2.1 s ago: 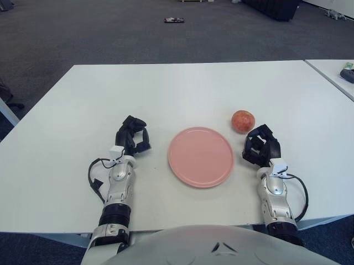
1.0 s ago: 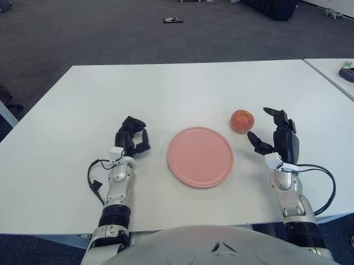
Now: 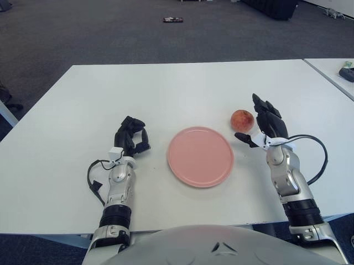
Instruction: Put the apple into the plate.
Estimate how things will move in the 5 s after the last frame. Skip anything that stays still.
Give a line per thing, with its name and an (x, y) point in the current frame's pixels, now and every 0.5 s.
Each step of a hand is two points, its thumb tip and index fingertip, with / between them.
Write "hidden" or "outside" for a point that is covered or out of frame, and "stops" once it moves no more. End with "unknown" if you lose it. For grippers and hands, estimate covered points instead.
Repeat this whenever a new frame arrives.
red apple: (243, 121) (243, 120) (243, 118) (243, 116) (246, 115) (248, 113) (250, 112) (252, 112) (256, 112) (255, 108) (252, 103)
right robot hand: (235, 134)/(253, 94) (233, 132)/(247, 95) (231, 130)/(242, 95) (230, 128)/(236, 96) (233, 126)/(238, 98) (237, 124)/(240, 100) (240, 122)/(242, 101) (244, 122)/(244, 103) (249, 122)/(248, 103) (249, 119)/(246, 98) (245, 114)/(244, 92)

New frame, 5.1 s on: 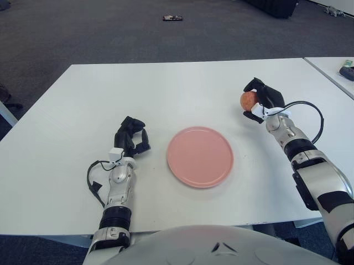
red apple: (251, 102) (241, 100) (229, 102) (216, 118) (204, 135) (201, 151) (200, 153) (201, 154) (202, 156) (201, 155) (197, 156)
right robot hand: (244, 113)/(244, 91) (235, 113)/(233, 87) (224, 116)/(219, 89) (215, 134)/(204, 108) (209, 151)/(190, 128) (207, 166)/(186, 146) (208, 167)/(185, 149) (207, 169)/(184, 149) (207, 172)/(181, 142) (205, 173)/(177, 130) (206, 164)/(180, 115)

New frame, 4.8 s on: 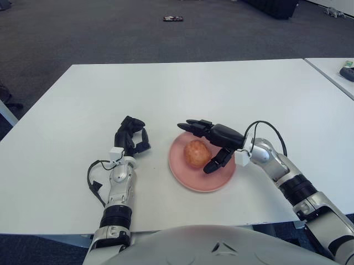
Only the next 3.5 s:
red apple: (197, 154) (197, 160) (204, 165) (205, 167) stops
right robot hand: (204, 171)/(178, 125) (209, 153)/(184, 101) (218, 138)/(200, 86) (229, 129)/(219, 81) (235, 130)/(234, 99) (240, 129)/(244, 115) (241, 125)/(241, 122) (238, 130)/(239, 127)

